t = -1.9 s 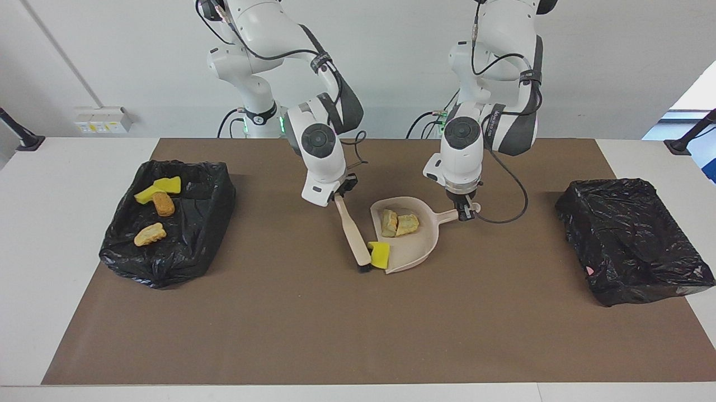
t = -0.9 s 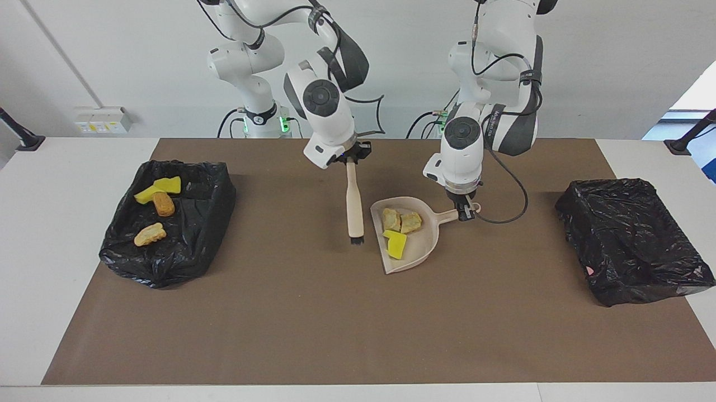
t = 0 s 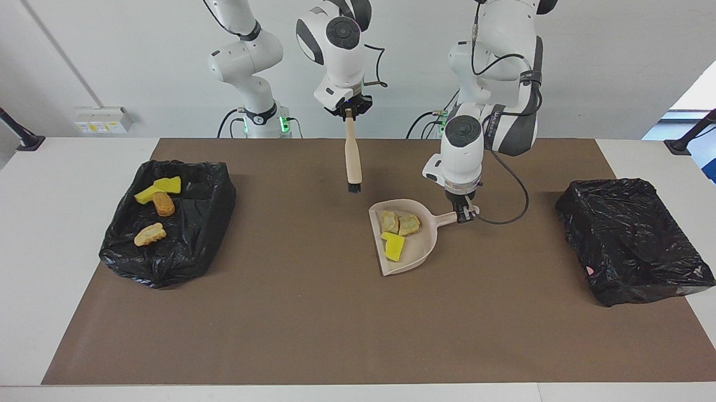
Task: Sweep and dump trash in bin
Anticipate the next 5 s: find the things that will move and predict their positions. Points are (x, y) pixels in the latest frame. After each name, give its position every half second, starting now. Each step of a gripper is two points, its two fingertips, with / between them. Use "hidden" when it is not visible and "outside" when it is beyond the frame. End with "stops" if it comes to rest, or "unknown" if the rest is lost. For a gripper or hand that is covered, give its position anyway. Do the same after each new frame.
beige hand brush: (352, 154) (356, 156) (363, 158) (369, 162) stops
beige dustpan: (408, 233) (409, 234) (443, 234) (498, 220) (557, 204) (610, 192) (651, 205) (675, 221) (683, 208) (681, 191) (642, 202)
yellow sponge piece: (393, 246) (393, 246) (428, 247) (482, 231) (541, 215) (594, 201) (634, 215) (657, 235) (655, 241) stops
bread piece with brown crust: (388, 221) (389, 221) (422, 219) (476, 203) (535, 188) (587, 177) (624, 190) (639, 207) (606, 216) stops
pale bread piece: (408, 224) (409, 226) (444, 225) (499, 211) (557, 196) (611, 185) (651, 195) (672, 209) (632, 216) stops
robot's left gripper: (458, 212)/(461, 221) (460, 218)/(464, 227) (496, 219)/(500, 229) (559, 206)/(563, 216) (621, 192)/(626, 202) (677, 174)/(682, 183) outside outside outside outside (702, 145)/(714, 154)
robot's right gripper: (345, 119)/(353, 119) (349, 123)/(357, 123) (357, 125)/(365, 125) (363, 133)/(371, 132) (364, 136)/(371, 135) (363, 137)/(371, 136) (360, 138)/(372, 138) (356, 139)/(378, 137) (358, 147)/(384, 145) (355, 154)/(384, 153) (325, 174)/(355, 175)

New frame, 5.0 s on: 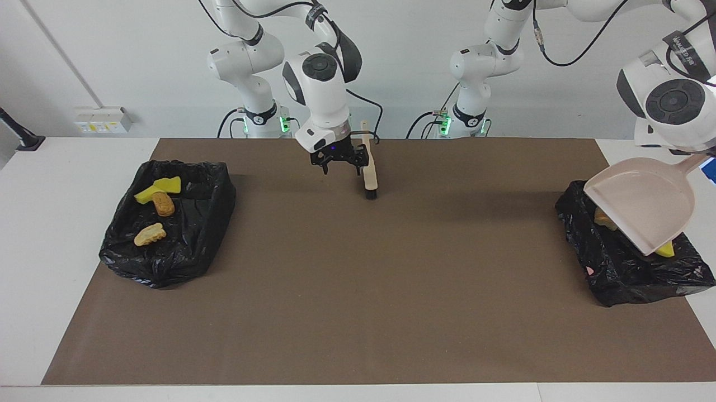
beige dustpan: (647, 201) (581, 222) (524, 244) (475, 245) (428, 255) (397, 271) (387, 272) stops
robot's left gripper: (707, 143)/outside (633, 170)/(644, 178) (552, 183)/(565, 188) (482, 184)/(494, 186) (420, 197)/(431, 198) (387, 215)/(397, 215) (379, 220)/(389, 220) (383, 211)/(414, 211) (447, 204)/(481, 202) (504, 185)/(542, 186) (544, 153)/(584, 156)
robot's right gripper: (327, 173)/(357, 174) (276, 193)/(309, 193) (222, 176)/(258, 179) (203, 150)/(241, 154) (147, 126)/(186, 129) (139, 121)/(179, 123) (141, 123)/(182, 125) stops

